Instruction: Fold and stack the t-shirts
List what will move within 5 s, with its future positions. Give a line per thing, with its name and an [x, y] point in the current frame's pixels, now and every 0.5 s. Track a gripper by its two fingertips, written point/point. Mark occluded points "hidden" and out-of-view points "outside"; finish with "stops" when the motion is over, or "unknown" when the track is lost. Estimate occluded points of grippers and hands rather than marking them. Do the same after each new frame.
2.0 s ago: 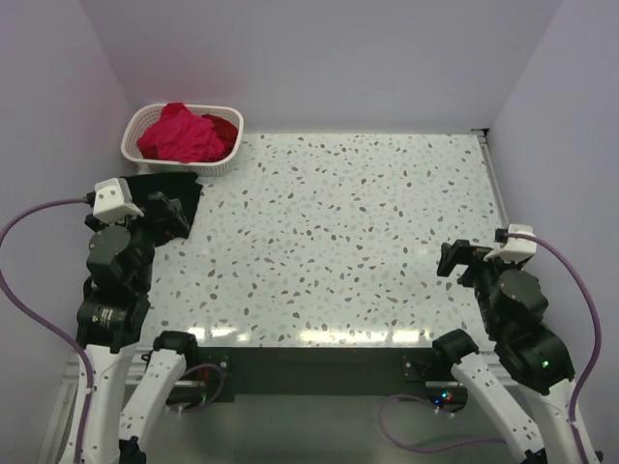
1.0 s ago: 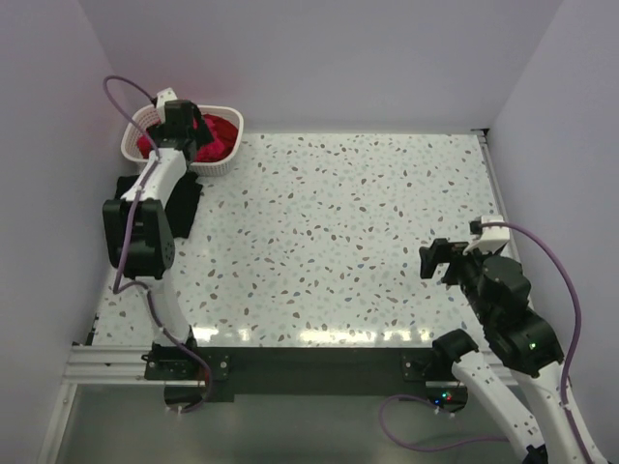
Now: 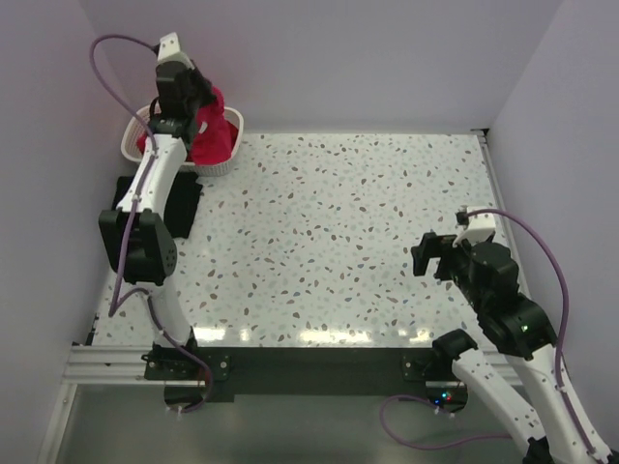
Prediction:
bright pink t-shirt: [198, 131] [300, 198] [365, 257] [372, 278] [365, 267] [354, 237] [354, 237] [353, 237] stops
robot's left gripper: [209, 82]/[209, 82] [296, 42]/[298, 42] [231, 183]/[262, 183] [197, 224]/[228, 222] [189, 226]/[221, 222] [182, 225]/[214, 220] [180, 225]/[211, 219] [179, 225]/[210, 218] [177, 224]/[208, 217] [194, 228]/[223, 224] [235, 264]/[255, 263]
robot's right gripper: [412, 247]/[450, 244] [417, 240]/[454, 236] [385, 249]/[418, 243] [343, 288]/[355, 283] [313, 254]/[324, 250] [311, 229]/[326, 223] [305, 273]/[313, 268] [305, 280]/[306, 279] [257, 272]/[262, 269] [335, 256]/[354, 252] [390, 250]/[406, 253]

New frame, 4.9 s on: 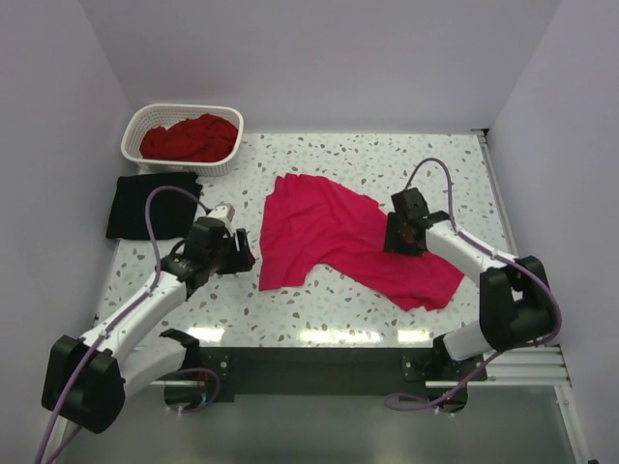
bright pink t-shirt: [348, 239] [348, 233] [348, 231] [348, 231] [348, 231] [348, 231] [348, 231] [348, 231] [348, 231] [345, 232] [337, 233]
robot's left gripper: [233, 261]/[253, 259] [248, 284]/[263, 282] [256, 254]/[260, 253] [269, 238]/[270, 238] [261, 225]/[264, 225] [248, 221]/[267, 220] [266, 282]/[278, 283] [262, 280]/[273, 281] [271, 280]/[276, 280] [247, 264]/[247, 264] [232, 237]/[232, 237]
robot's right gripper: [388, 250]/[405, 253] [400, 226]/[416, 229] [342, 226]/[351, 226] [303, 272]/[305, 272] [306, 283]/[308, 282] [313, 269]/[333, 262] [348, 273]/[374, 265] [357, 277]/[384, 269] [360, 280]/[387, 272] [380, 267]/[407, 266] [411, 265]/[435, 274]

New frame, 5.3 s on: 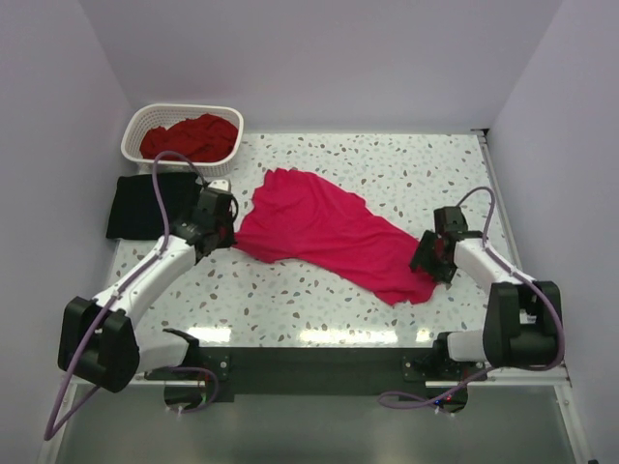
bright pink t-shirt: [333, 234] [325, 220] [325, 221] [325, 221] [325, 221] [326, 221] [321, 226] [311, 238] [312, 243] [314, 233] [318, 220]
robot's left gripper: [226, 237]/[226, 237] [215, 231]/[215, 231] [219, 230]/[219, 230] [219, 232]/[219, 232] [219, 232]/[219, 232] [220, 231]/[220, 231] [205, 209]/[205, 209] [199, 230]/[199, 230] [210, 231]/[210, 231] [205, 226]/[205, 226] [212, 226]/[212, 226]
robot's right gripper: [413, 270]/[432, 279] [413, 219]/[423, 223] [418, 242]/[433, 250] [419, 249]/[426, 254] [413, 251]/[420, 256] [415, 250]/[415, 250] [435, 237]/[435, 237] [413, 266]/[425, 273] [393, 260]/[401, 264] [388, 227]/[396, 231] [388, 214]/[405, 218]

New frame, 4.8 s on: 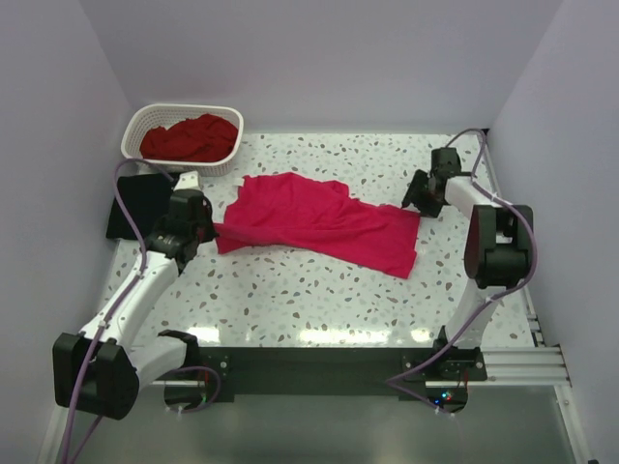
robot's left gripper: [208, 226]/[208, 226] [213, 225]/[213, 225] [211, 224]/[211, 224] [203, 221]/[203, 221] [200, 220]/[200, 220] [208, 221]/[208, 221] [206, 222]/[206, 222] [203, 221]/[203, 221] [204, 202]/[204, 202] [214, 195]/[214, 195] [213, 201]/[213, 201]
robot's right gripper: [402, 207]/[418, 214] [371, 259]/[390, 257] [374, 270]/[389, 267] [385, 258]/[385, 258] [408, 242]/[417, 241] [384, 283]/[399, 280] [378, 280]/[389, 279] [386, 280]/[386, 280] [405, 245]/[405, 245] [393, 242]/[403, 241] [401, 257]/[411, 260]

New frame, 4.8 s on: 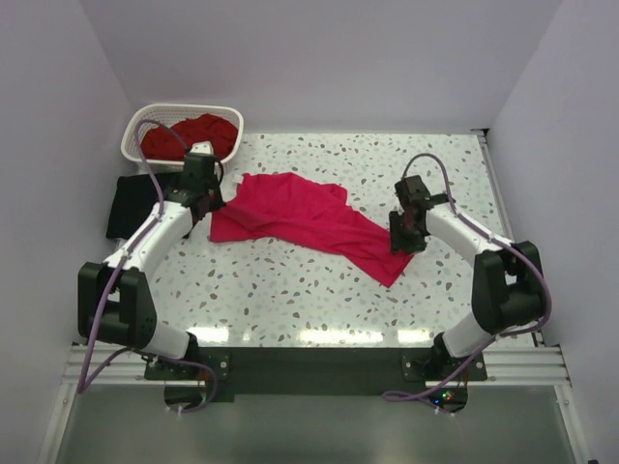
bright pink t-shirt: [309, 222] [309, 222] [309, 222] [309, 222] [309, 222] [320, 217] [326, 216] [299, 236] [296, 248] [297, 254] [304, 241]
robot's left gripper: [213, 201]/[213, 201] [212, 201]/[212, 201] [212, 201]/[212, 201] [212, 201]/[212, 201] [203, 207]/[203, 207] [197, 208]/[197, 208] [183, 168]/[183, 168] [167, 223]/[167, 223] [169, 241]/[169, 241] [179, 238]/[179, 238] [191, 227]/[191, 227]
robot's right gripper: [395, 253]/[407, 253] [400, 251]/[406, 253] [398, 251]/[405, 255] [400, 254]/[400, 254] [397, 260]/[397, 260] [391, 254]/[391, 254] [403, 207]/[403, 207] [389, 311]/[389, 311] [386, 332]/[395, 335] [383, 278]/[388, 280] [389, 227]/[395, 230]

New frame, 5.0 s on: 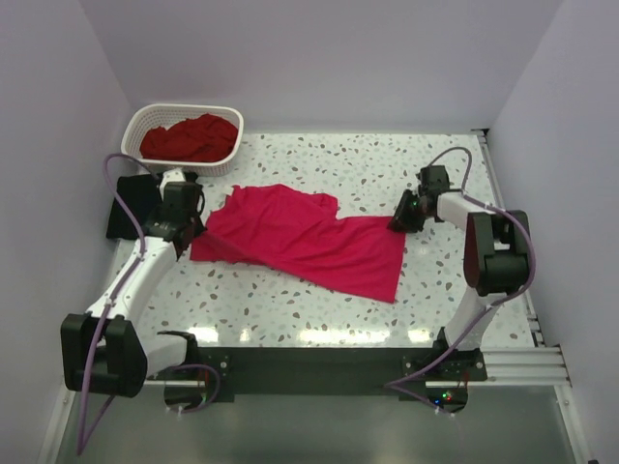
bright pink t-shirt: [304, 241] [304, 236] [305, 233] [305, 233] [305, 234] [310, 187] [300, 135] [303, 209] [309, 268] [314, 273] [318, 263]
robot's left gripper: [191, 227]/[191, 227] [203, 229]/[203, 229] [202, 226]/[202, 226] [202, 226]/[202, 226] [201, 225]/[201, 225] [201, 182]/[201, 182] [111, 74]/[111, 74] outside [204, 146]/[204, 146] [241, 171]/[241, 171] [241, 165]/[241, 165]
robot's right gripper: [389, 227]/[395, 230] [381, 248]/[398, 248] [390, 287]/[405, 289] [387, 288]/[398, 291] [393, 291]/[394, 291] [407, 216]/[407, 216] [485, 117]/[485, 117] [576, 138]/[576, 138] [434, 177]/[434, 177] [401, 200]/[401, 200] [414, 183]/[414, 183]

